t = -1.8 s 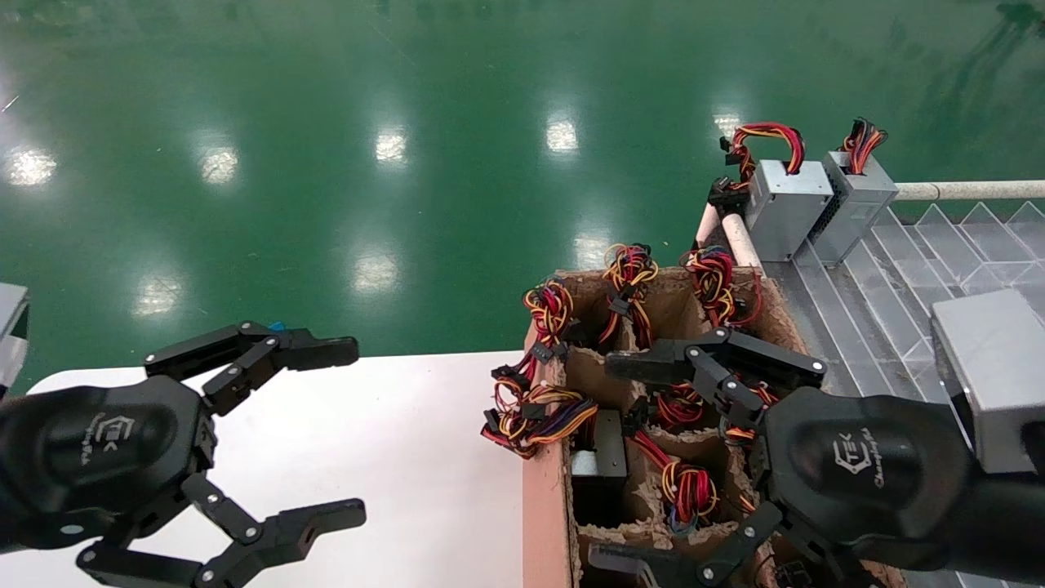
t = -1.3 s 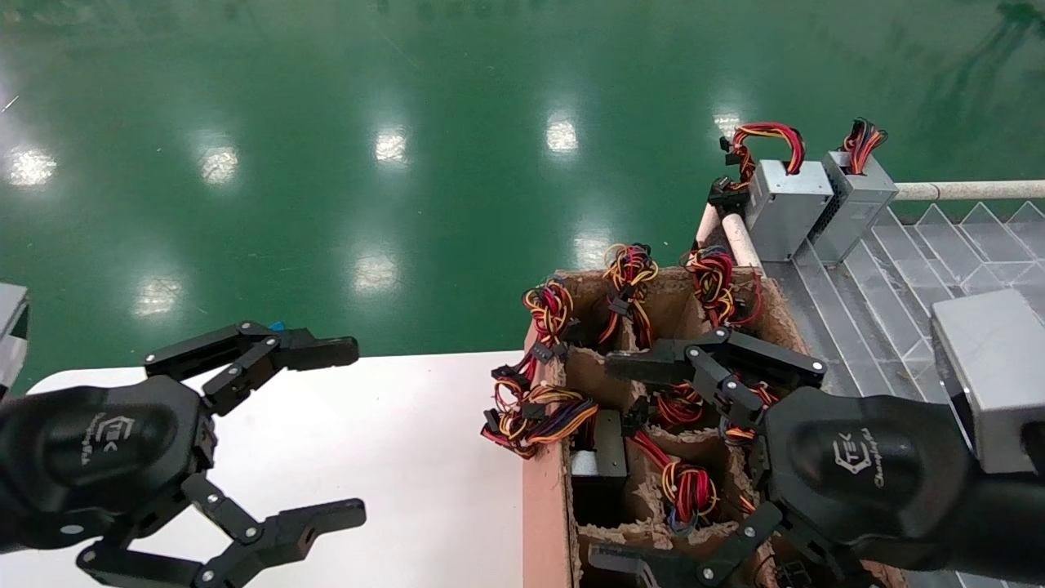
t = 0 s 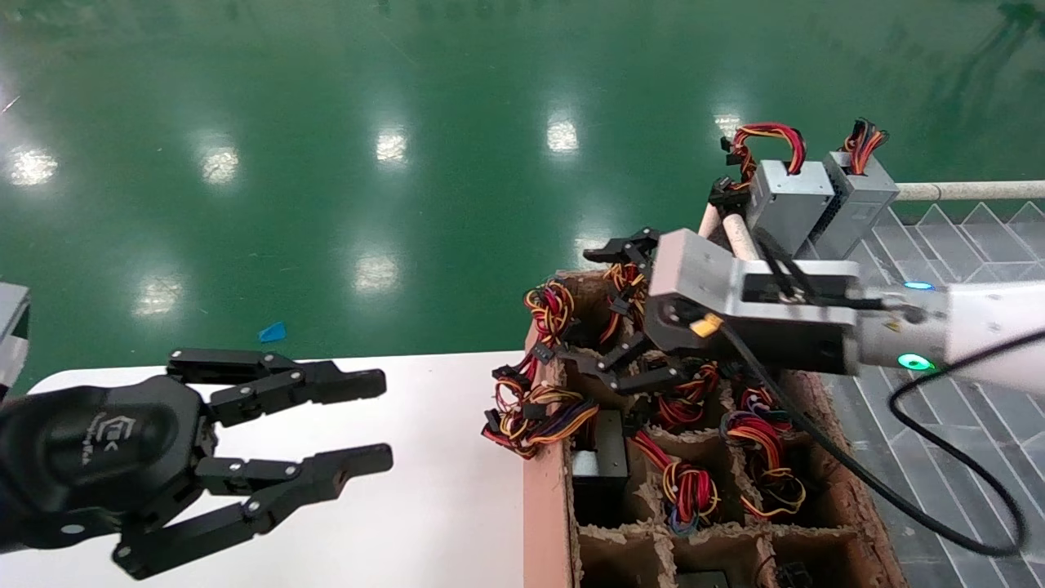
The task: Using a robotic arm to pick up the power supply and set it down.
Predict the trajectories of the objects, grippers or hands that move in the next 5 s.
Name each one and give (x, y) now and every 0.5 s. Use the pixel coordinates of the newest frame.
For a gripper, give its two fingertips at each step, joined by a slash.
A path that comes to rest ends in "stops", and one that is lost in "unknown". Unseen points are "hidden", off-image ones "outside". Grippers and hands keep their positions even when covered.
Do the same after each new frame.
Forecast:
grey power supply with cables: (576, 332) (577, 332) (578, 332) (581, 332) (583, 335) (583, 336) (586, 319) (589, 301) (593, 283) (571, 155) (737, 73)
robot's left gripper: (383, 460)/(378, 376) (389, 428)/(387, 401) (389, 418)/(388, 410) stops
robot's right gripper: (574, 354)/(594, 277) (550, 341)/(568, 271) (547, 342)/(559, 288) (554, 336)/(559, 311) (561, 344)/(561, 328) (562, 348)/(560, 335) (565, 319)/(563, 307) (570, 247)/(565, 235) (579, 128)/(575, 114) outside outside

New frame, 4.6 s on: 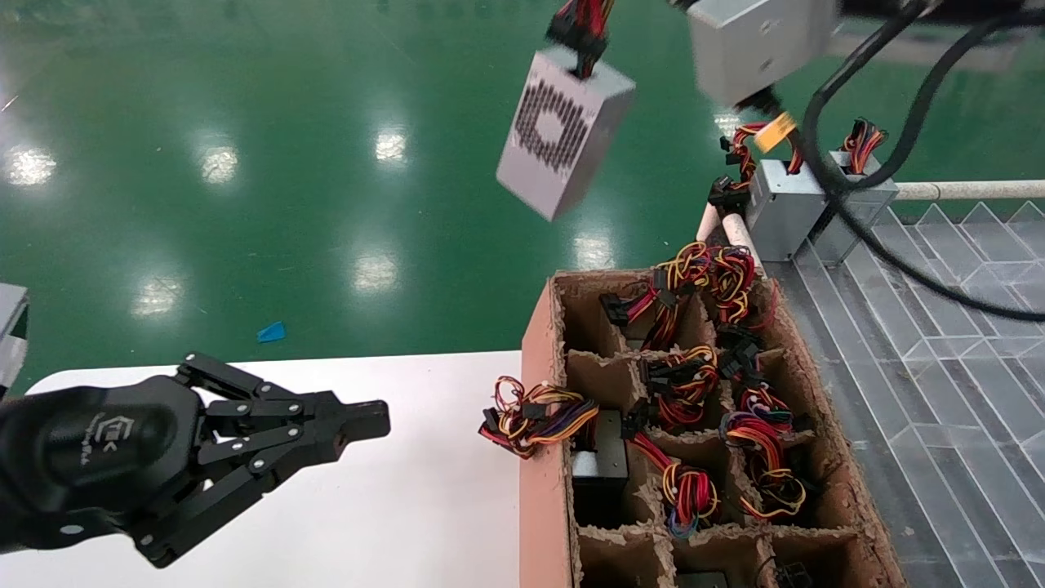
grey power supply with cables: (565, 127) (781, 59) (993, 85) (1035, 222) (962, 212) (914, 202) (903, 196) (901, 193) (899, 187) (901, 196) (899, 198)
robot's right gripper: outside outside outside outside (1023, 75)/(1026, 63) (947, 74)/(950, 62) (930, 75)/(933, 64) (940, 70)/(944, 58) (936, 81)/(941, 70) (940, 91)/(946, 79) (939, 71)/(954, 43)

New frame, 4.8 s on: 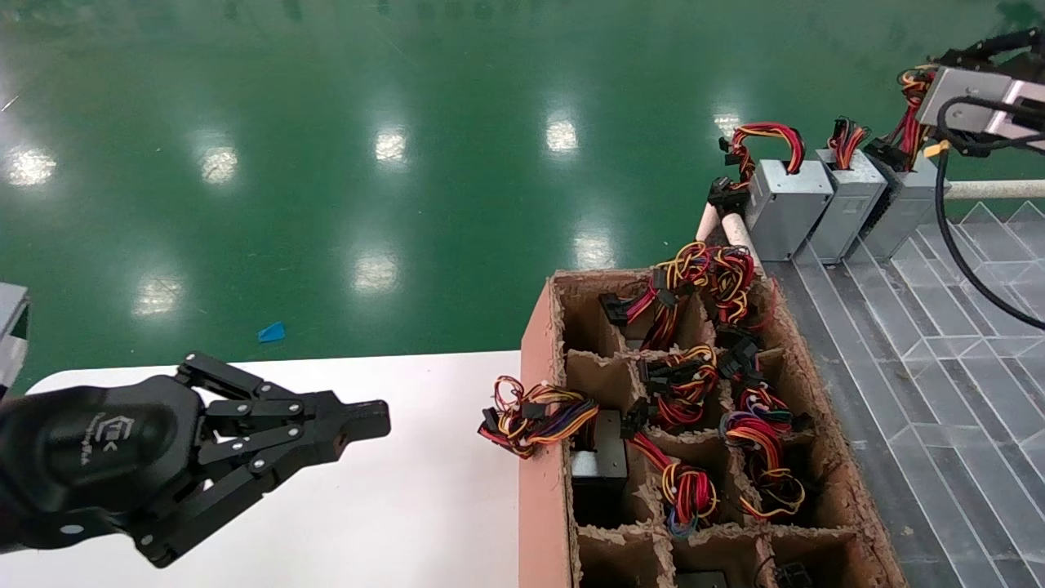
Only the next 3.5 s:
robot's left gripper: (389, 418)/(388, 410) (389, 418)/(388, 410) (389, 418)/(388, 410) (389, 418)/(388, 410) (389, 425)/(387, 404) (384, 454)/(379, 380) (368, 491)/(363, 356) (359, 506)/(354, 348)
robot's right gripper: (938, 81)/(948, 63) (940, 67)/(966, 20) (898, 81)/(952, 3) (818, 114)/(882, 29) (723, 203)/(773, 118) (639, 419)/(659, 302) outside/(620, 437) (624, 567)/(626, 410)

